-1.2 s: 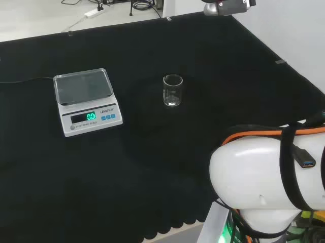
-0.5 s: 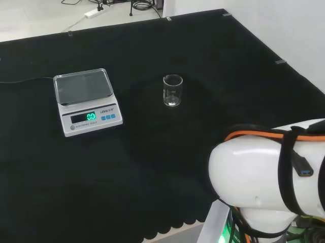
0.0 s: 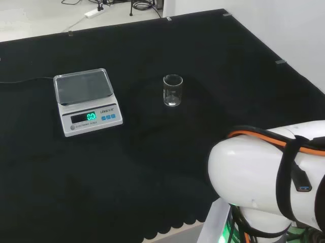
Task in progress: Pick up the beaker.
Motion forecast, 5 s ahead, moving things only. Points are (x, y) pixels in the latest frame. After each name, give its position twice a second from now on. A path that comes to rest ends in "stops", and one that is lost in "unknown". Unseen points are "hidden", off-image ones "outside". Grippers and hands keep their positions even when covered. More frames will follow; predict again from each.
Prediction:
robot's hand: outside outside outside (201, 14) (192, 28) (180, 44) (169, 54) (164, 61) (163, 67) (169, 74) (171, 82)

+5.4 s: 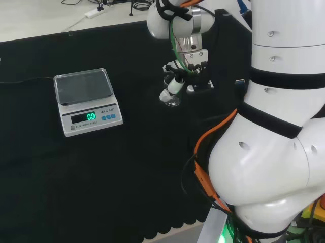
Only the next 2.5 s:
clear glass beaker: (173, 91) (172, 90) (171, 90) (171, 88) (170, 80) (169, 67)
robot's hand: (166, 84) (168, 89) (171, 90) (167, 88) (167, 79) (165, 65)

